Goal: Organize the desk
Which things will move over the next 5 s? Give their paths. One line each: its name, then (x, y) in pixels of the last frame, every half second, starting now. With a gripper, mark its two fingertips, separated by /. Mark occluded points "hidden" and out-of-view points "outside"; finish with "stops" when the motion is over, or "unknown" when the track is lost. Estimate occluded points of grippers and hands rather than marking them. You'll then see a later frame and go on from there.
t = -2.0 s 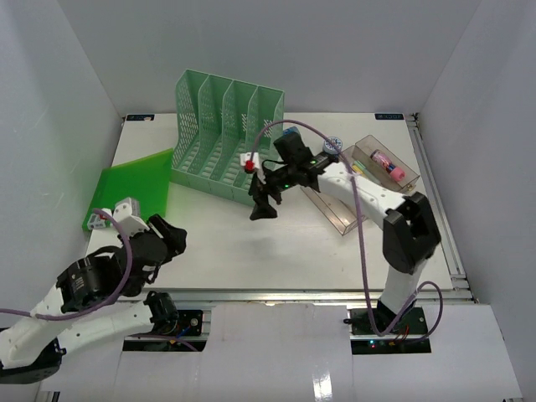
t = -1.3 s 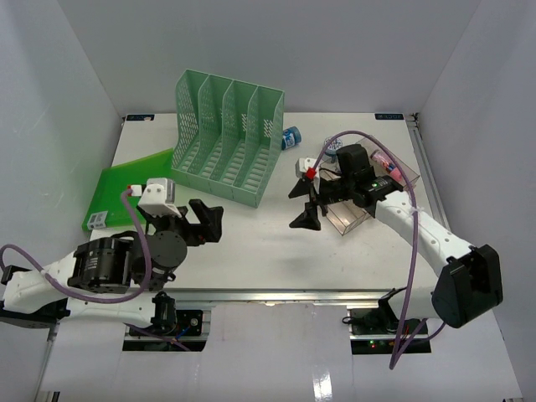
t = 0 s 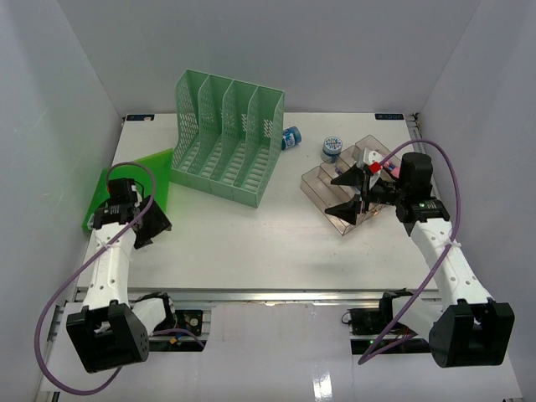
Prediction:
green plastic folder: (131, 189) (131, 189) (133, 187) (135, 183) (138, 178) (137, 181) (132, 188) stops
thin dark pen: hidden (147, 229) (147, 229) (148, 228) (153, 225) (165, 218) (207, 216) (273, 214) (335, 188) (347, 179) (350, 172)
robot's left gripper: (151, 241)/(169, 228) (141, 243)/(164, 229) (136, 232)/(157, 224) (143, 234)/(156, 230) (149, 227)/(151, 227) (163, 214)/(165, 213) (199, 226)/(201, 226) (278, 219)/(279, 219) (335, 187)/(337, 186) (347, 182)/(348, 181) (355, 171)/(356, 170)
robot's right gripper: (324, 209)/(330, 182) (326, 210)/(331, 181) (326, 210)/(331, 181) (327, 209)/(332, 181) (327, 210)/(333, 182) (328, 210)/(333, 182) (328, 210)/(333, 182) (334, 203)/(343, 177) (347, 193)/(362, 170) (348, 191)/(364, 169) (350, 190)/(367, 169)

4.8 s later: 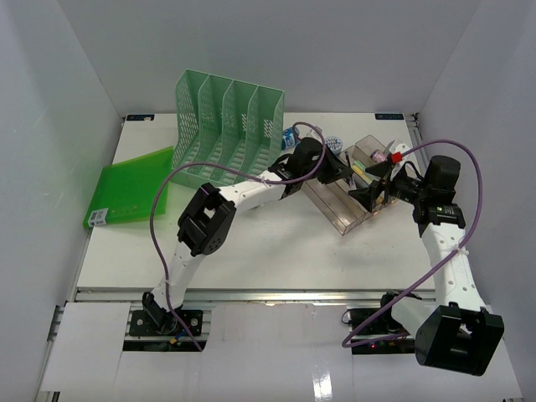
thin dark pen: (350, 171) (351, 175) (352, 179) (351, 183) stops
blue jar with patterned lid: (332, 148) (332, 148) (332, 148) (332, 148) (332, 148) (332, 148) (332, 148) (332, 148) (331, 147) (322, 165) (320, 176)
robot's left gripper: (351, 173)/(352, 172) (352, 179)/(353, 178) (350, 182)/(355, 178) (339, 183)/(346, 180) (277, 188)/(301, 193) (206, 200)/(235, 209) (190, 208)/(221, 215) (189, 207)/(220, 215) stops
robot's right gripper: (349, 190)/(365, 169) (351, 189)/(368, 169) (353, 188)/(370, 168) (357, 190)/(374, 170) (345, 179)/(361, 163) (323, 133)/(346, 126) (322, 150)/(343, 145) (323, 150)/(340, 145) (323, 147)/(340, 142) (315, 150)/(330, 140) (315, 177)/(329, 167)

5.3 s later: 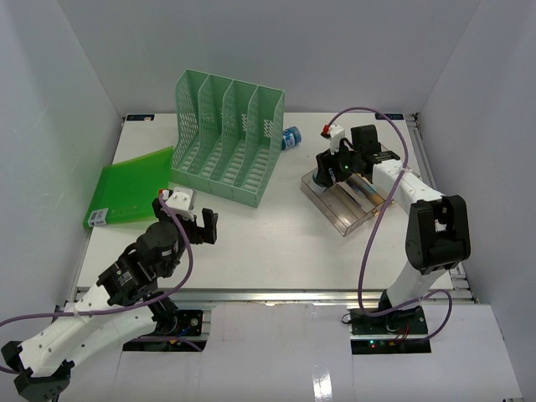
blue jar with label: (290, 138) (290, 138) (290, 138) (290, 138) (290, 138) (290, 138) (290, 138) (302, 134) (323, 150) (332, 189) (334, 199)
robot's right gripper: (316, 180)/(330, 171) (318, 180)/(332, 170) (304, 151)/(320, 137) (289, 149)/(305, 139) (285, 140)/(301, 131) (283, 145)/(299, 137) (283, 142)/(298, 136) (290, 144)/(306, 138) (320, 157)/(338, 144) (331, 207)/(348, 195) (332, 206)/(350, 195)

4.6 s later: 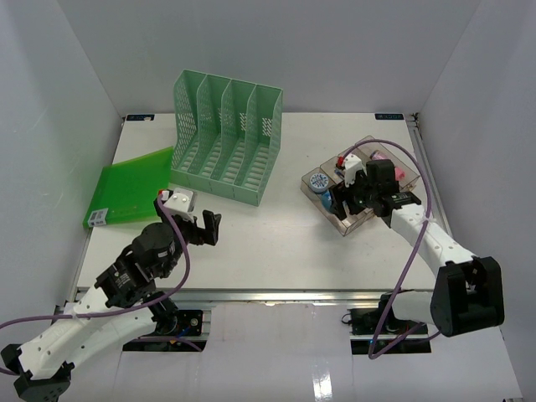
green plastic folder: (132, 188) (132, 188) (132, 188) (132, 188) (132, 188) (132, 188) (132, 188) (132, 188) (131, 187) (127, 185) (122, 168)
blue jar with label: (333, 199) (334, 199) (334, 199) (335, 200) (338, 205) stops
robot's left gripper: (189, 205)/(220, 213) (189, 205)/(220, 214) (189, 205)/(219, 214) (190, 206)/(220, 215) (190, 206)/(220, 215) (181, 210)/(211, 212) (155, 197)/(184, 189) (145, 209)/(175, 211) (152, 203)/(178, 213) (156, 199)/(165, 202) (139, 179)/(139, 179)
robot's right gripper: (331, 209)/(348, 197) (334, 206)/(352, 195) (333, 207)/(351, 197) (335, 209)/(353, 196) (333, 204)/(352, 188) (323, 212)/(335, 188) (332, 217)/(343, 193) stops

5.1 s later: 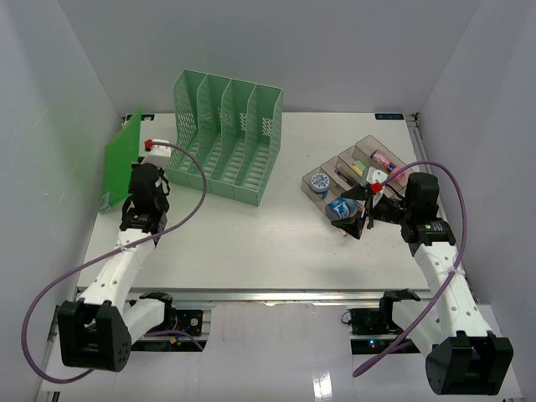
green plastic folder: (121, 165) (136, 123) (174, 114) (188, 119) (208, 122) (215, 128) (229, 129) (243, 129) (241, 110) (251, 126) (259, 131)
robot's left gripper: (135, 171)/(135, 171) (129, 139)/(129, 139) (159, 131)/(159, 131) (174, 134)/(174, 134) (176, 142)/(176, 142) (180, 143)/(180, 143) (191, 142)/(191, 142) (218, 129)/(218, 129) (215, 113)/(215, 113) (229, 127)/(232, 128) (214, 111)/(241, 120)

